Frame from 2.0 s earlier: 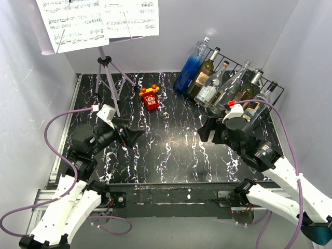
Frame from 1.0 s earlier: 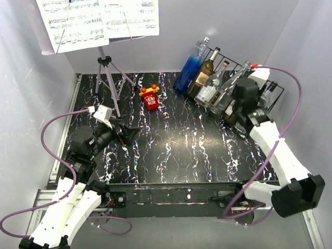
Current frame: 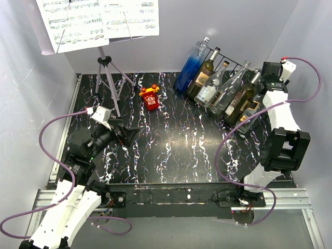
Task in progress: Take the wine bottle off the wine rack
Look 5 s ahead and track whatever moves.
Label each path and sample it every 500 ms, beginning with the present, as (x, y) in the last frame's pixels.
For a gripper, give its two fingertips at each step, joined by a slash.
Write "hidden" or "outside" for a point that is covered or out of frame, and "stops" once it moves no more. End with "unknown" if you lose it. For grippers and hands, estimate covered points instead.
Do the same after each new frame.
square clear liquor bottle with black and gold label: (254, 111) (254, 111) (254, 111) (253, 112) (252, 113) (250, 114) (236, 111) (182, 117) (135, 122) (112, 129) (112, 129)
robot's left gripper: (124, 120)/(139, 127) (123, 120)/(139, 127) (123, 120)/(138, 127) (122, 120)/(138, 127) (122, 120)/(138, 127) (122, 119)/(138, 127) (117, 119)/(134, 125) (101, 120)/(120, 121) (80, 125)/(99, 120) (78, 127)/(97, 121) (77, 127)/(96, 121)
robot's right gripper: (266, 89)/(274, 94) (265, 91)/(273, 96) (267, 90)/(273, 94) (267, 89)/(273, 93) (264, 88)/(271, 90) (262, 87)/(269, 89) (242, 83)/(249, 84) (171, 100)/(177, 96) (119, 106)/(123, 100) (97, 115)/(101, 110) (91, 114)/(101, 100)

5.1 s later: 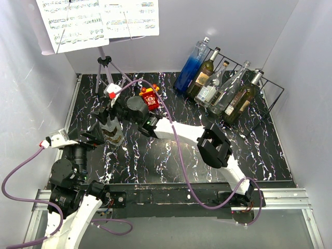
robot's left gripper: (77, 127)/(96, 121) (80, 126)/(100, 121) (108, 120)/(126, 124) stops
robot's right gripper: (91, 112)/(100, 98) (120, 98)/(135, 86) (197, 89)/(216, 87) (243, 78)/(257, 83) (255, 76)/(264, 82) (253, 77)/(261, 82) (249, 79)/(253, 82) (249, 78)/(254, 80) (251, 75)/(256, 77) (252, 73)/(257, 75) (245, 73)/(251, 74)

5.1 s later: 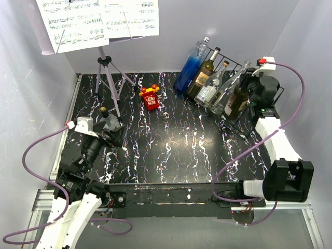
dark wine bottle with brown label: (238, 100) (198, 115) (160, 130) (144, 130) (135, 128) stops
robot's left gripper: (106, 120)/(124, 124) (95, 122)/(114, 122) (90, 123)/(110, 121) (89, 123)/(108, 121) (88, 124)/(107, 122) (88, 124)/(107, 122) (90, 124)/(109, 122) (93, 123)/(112, 123) (96, 122)/(115, 123) stops
robot's right gripper: (241, 73)/(248, 74) (184, 94)/(189, 90) (143, 120)/(146, 114) (124, 113)/(127, 107) (118, 117)/(121, 111) (116, 116)/(123, 106) (122, 105)/(133, 92) (188, 80)/(204, 79) (232, 67)/(245, 73) (237, 65)/(247, 71) (237, 69)/(245, 73)

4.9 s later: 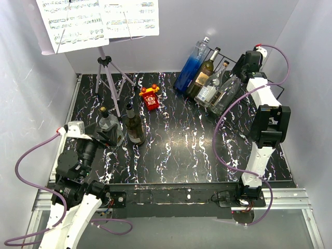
tall clear glass bottle with dark label: (228, 92) (228, 92) (228, 93) (228, 93) (228, 94) (228, 93) (225, 97) (201, 115) (173, 132) (162, 133) (161, 131)
robot's right gripper: (235, 69)/(245, 75) (237, 68)/(243, 71) (238, 67)/(243, 70) (239, 67)/(244, 69) (238, 67)/(244, 69) (237, 65)/(244, 67) (231, 69)/(238, 69) (190, 95)/(196, 90) (160, 114)/(163, 108) (150, 116)/(154, 110) (144, 112)/(150, 101)

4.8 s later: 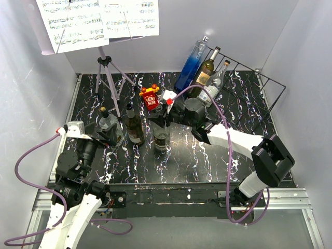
short clear bottle with white label: (212, 87) (212, 87) (212, 87) (212, 87) (212, 87) (212, 87) (212, 87) (211, 88) (211, 88) (210, 84) (203, 101)
robot's right gripper: (148, 117)/(151, 110) (147, 106)/(155, 93) (180, 76)/(197, 72) (214, 68)/(229, 71) (222, 59)/(233, 64) (217, 66)/(225, 70) (218, 65)/(223, 68) (217, 65)/(223, 67) (214, 65)/(219, 66) (211, 60)/(216, 60) (195, 80)/(200, 76)

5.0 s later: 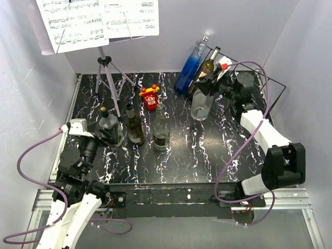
short clear bottle with white label: (202, 102) (194, 124) (191, 131) stops
robot's right gripper: (194, 82)/(199, 77) (184, 108)/(187, 103) (180, 118)/(183, 112) (180, 118)/(184, 109) (181, 99)/(191, 87) (198, 70)/(213, 71) (209, 46)/(221, 50) (211, 53)/(219, 58) (207, 54)/(215, 58) (209, 51)/(215, 54) (208, 50)/(214, 54)

